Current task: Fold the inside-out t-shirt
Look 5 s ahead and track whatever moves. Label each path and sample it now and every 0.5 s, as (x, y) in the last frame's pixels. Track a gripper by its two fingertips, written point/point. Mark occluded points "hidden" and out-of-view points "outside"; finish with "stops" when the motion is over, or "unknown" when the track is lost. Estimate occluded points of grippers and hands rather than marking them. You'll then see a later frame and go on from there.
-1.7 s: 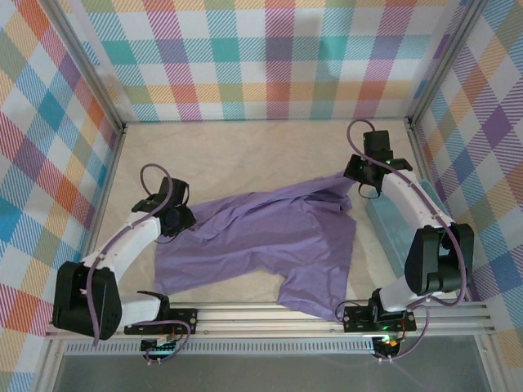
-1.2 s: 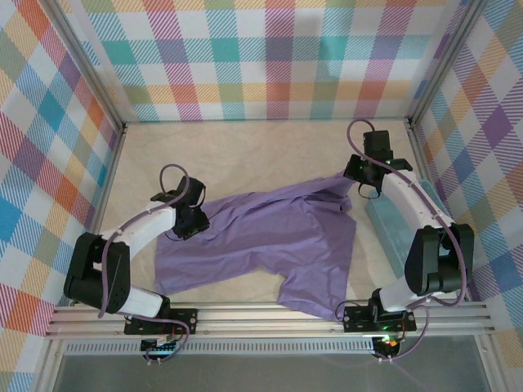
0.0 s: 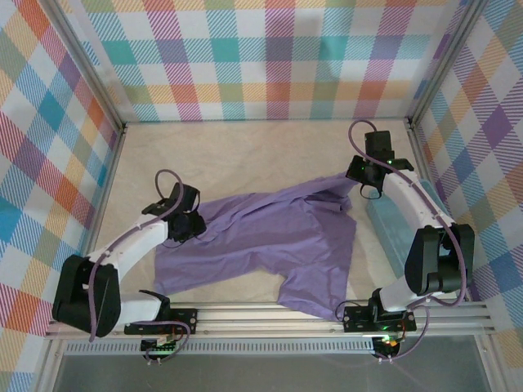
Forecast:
purple t-shirt: (266, 239) (266, 240) (266, 240) (266, 240) (266, 243) (266, 243) (266, 242) (265, 240) (264, 222) (263, 209) (264, 209)
robot's left gripper: (192, 231)/(199, 228) (191, 236)/(203, 231) (175, 247)/(183, 243) (188, 224)/(203, 217) (188, 240)/(193, 237) (183, 238)/(190, 233) (192, 245)/(202, 240) (191, 212)/(192, 212) (174, 159)/(174, 159) (176, 131)/(176, 131) (178, 149)/(185, 142)
robot's right gripper: (358, 172)/(359, 172) (358, 172)/(358, 172) (358, 172)/(359, 173) (357, 172)/(358, 172) (367, 174)/(367, 175) (366, 175)/(366, 176) (364, 175)/(365, 175) (362, 172)/(362, 173) (357, 136)/(358, 136) (349, 118)/(350, 118) (345, 117)/(346, 117)

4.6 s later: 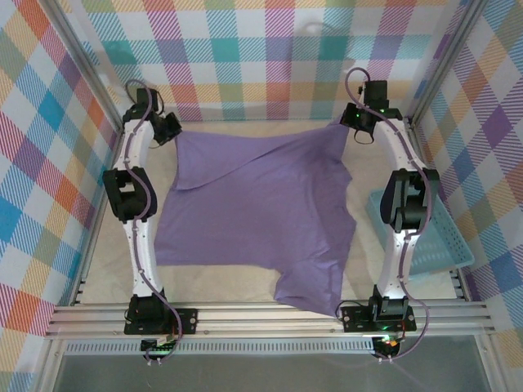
purple t-shirt: (263, 207) (264, 210) (264, 210) (264, 212) (267, 216) (277, 226) stops
robot's left gripper: (177, 133)/(177, 133) (178, 149)/(186, 142) (187, 142)/(196, 136) (192, 147)/(203, 139) (195, 167)/(204, 162) (226, 218)/(235, 213) (210, 220)/(221, 212) (202, 214)/(213, 208) (218, 212)/(228, 209) (203, 195)/(211, 191) (201, 193)/(213, 188)
robot's right gripper: (348, 117)/(349, 118) (345, 117)/(346, 117) (343, 119)/(344, 119) (342, 126)/(342, 126) (341, 142)/(341, 142) (342, 150)/(342, 150) (342, 152)/(342, 153) (339, 154)/(340, 154) stops

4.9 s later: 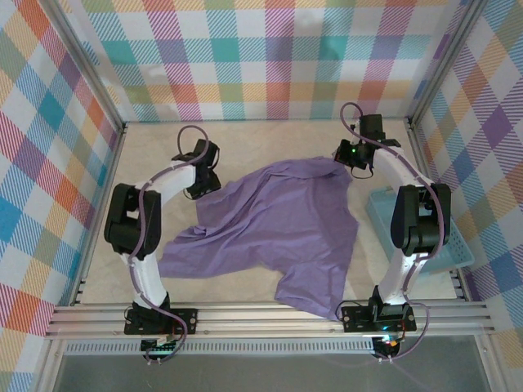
purple t-shirt: (277, 229) (277, 229) (277, 229) (277, 229) (277, 229) (277, 229) (277, 229) (276, 229) (275, 228) (262, 218) (261, 195)
robot's left gripper: (200, 193)/(212, 188) (198, 203)/(210, 197) (196, 202)/(208, 196) (198, 199)/(204, 196) (197, 196)/(203, 194) (194, 195)/(202, 192) (196, 196)/(202, 193) (198, 193)/(199, 193) (197, 188)/(197, 187) (165, 162)/(165, 162) (149, 132)/(149, 132)
robot's right gripper: (337, 157)/(338, 157) (337, 157)/(338, 157) (337, 157)/(338, 157) (337, 157)/(338, 157) (336, 157)/(337, 158) (336, 158)/(337, 158) (336, 158)/(337, 158) (337, 158)/(337, 158) (336, 159)/(337, 159) (344, 141)/(345, 142) (359, 89)/(360, 89)

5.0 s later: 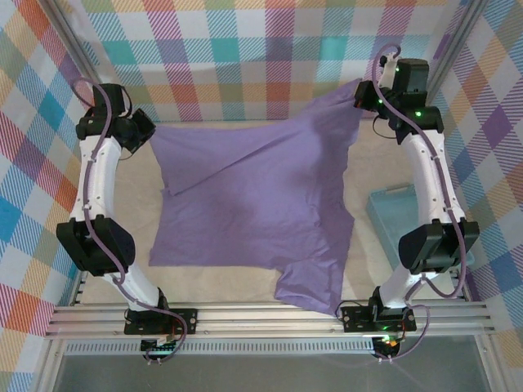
purple t-shirt: (261, 195) (261, 211) (258, 216) (256, 222) (255, 225) stops
robot's left gripper: (149, 132)/(149, 132) (164, 150)/(164, 150) (164, 137)/(164, 137) (158, 167)/(158, 167) (159, 186)/(160, 186) (157, 203)/(161, 199) (152, 180)/(161, 172) (174, 194)/(181, 188) (170, 194)/(178, 188) (164, 196)/(173, 190) (160, 195)/(169, 188)
robot's right gripper: (360, 89)/(360, 89) (338, 114)/(339, 114) (325, 97)/(325, 97) (324, 147)/(325, 148) (327, 187)/(328, 187) (325, 205)/(328, 206) (317, 175)/(327, 177) (285, 181)/(295, 182) (290, 207)/(297, 207) (288, 217)/(297, 217) (298, 190)/(308, 190)

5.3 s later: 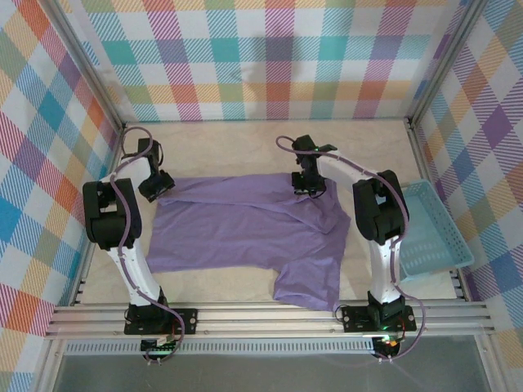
purple t-shirt: (255, 228) (255, 228) (255, 230) (256, 230) (256, 230) (262, 223) (266, 219) (266, 219) (266, 219) (264, 220) (261, 219)
robot's left gripper: (155, 197)/(166, 190) (151, 194)/(160, 188) (151, 192)/(162, 184) (157, 188)/(170, 179) (162, 189)/(167, 184) (161, 188)/(166, 184) (154, 190)/(163, 182) (164, 242)/(180, 231) (163, 275)/(179, 260) (167, 268)/(173, 263) (168, 264)/(172, 261)
robot's right gripper: (301, 193)/(304, 193) (299, 205)/(300, 205) (290, 237)/(300, 236) (321, 178)/(335, 181) (325, 177)/(332, 180) (335, 159)/(335, 160) (334, 161)/(346, 165) (324, 207)/(339, 209) (318, 247)/(334, 247) (324, 272)/(341, 274) (310, 257)/(326, 258)

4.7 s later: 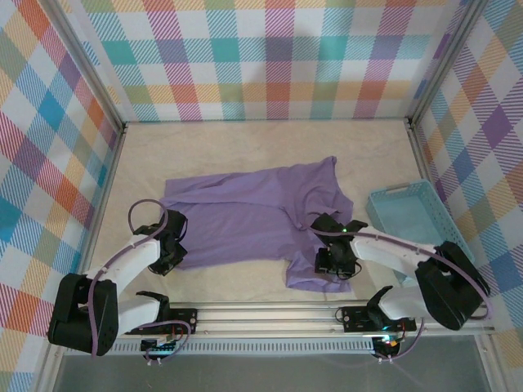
purple t-shirt: (262, 220) (261, 218) (261, 218) (261, 218) (261, 216) (261, 200) (257, 196) (255, 194) (253, 191) stops
robot's left gripper: (168, 266)/(172, 263) (169, 264)/(172, 260) (170, 260)/(174, 257) (175, 252)/(178, 249) (175, 249)/(177, 248) (171, 225)/(171, 225) (165, 208)/(165, 208) (169, 198)/(170, 197) (164, 204)/(168, 198) (146, 196)/(157, 183) (174, 202)/(186, 192)
robot's right gripper: (321, 271)/(337, 272) (317, 257)/(332, 258) (331, 273)/(345, 275) (331, 273)/(338, 273) (336, 258)/(337, 258) (337, 191)/(338, 191) (329, 158)/(330, 158) (327, 158)/(328, 159) (324, 156)/(329, 157) (317, 160)/(329, 162) (292, 171)/(304, 173)

